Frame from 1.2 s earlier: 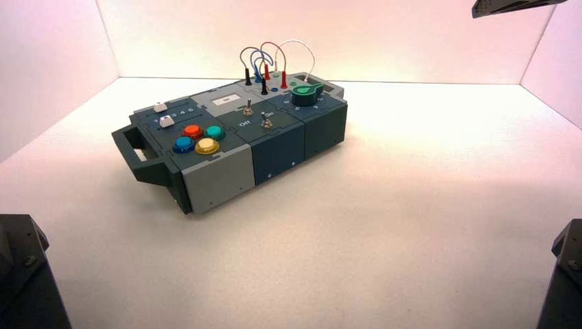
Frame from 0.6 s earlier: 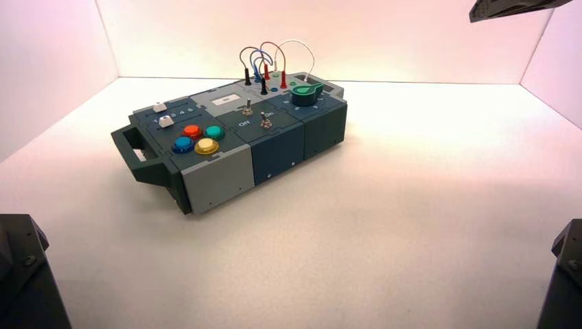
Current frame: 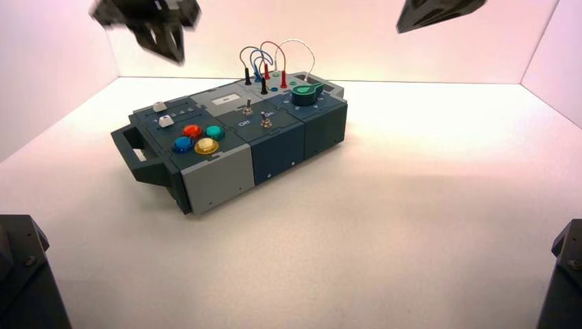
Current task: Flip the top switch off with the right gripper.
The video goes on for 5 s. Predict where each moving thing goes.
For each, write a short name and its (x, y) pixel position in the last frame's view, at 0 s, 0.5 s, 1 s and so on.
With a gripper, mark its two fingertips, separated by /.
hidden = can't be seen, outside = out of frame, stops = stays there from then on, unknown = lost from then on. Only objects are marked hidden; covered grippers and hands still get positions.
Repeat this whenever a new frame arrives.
robot's left gripper: (180, 59)/(180, 59) (191, 90)/(191, 90) (191, 92)/(191, 92) stops
robot's right gripper: (413, 21)/(413, 21) (345, 34)/(345, 34) (284, 66)/(284, 66) (266, 84)/(267, 84) (258, 91)/(259, 91) (257, 90)/(257, 90) (255, 96)/(255, 96) (252, 92)/(252, 92) (251, 96)/(251, 96) (252, 97)/(253, 97) (254, 102)/(254, 102)

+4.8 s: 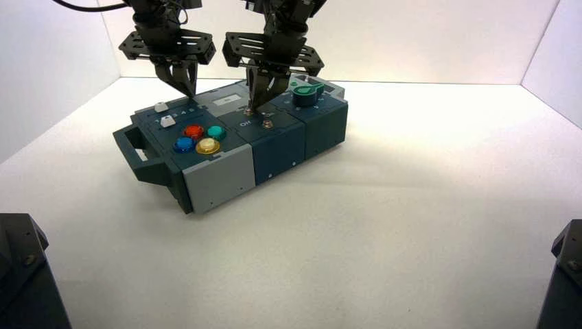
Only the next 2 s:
robot's right gripper: (254, 102)/(254, 102) (253, 102)/(254, 102) (247, 99)/(248, 99) (219, 104)/(219, 104) (223, 58)/(223, 58)

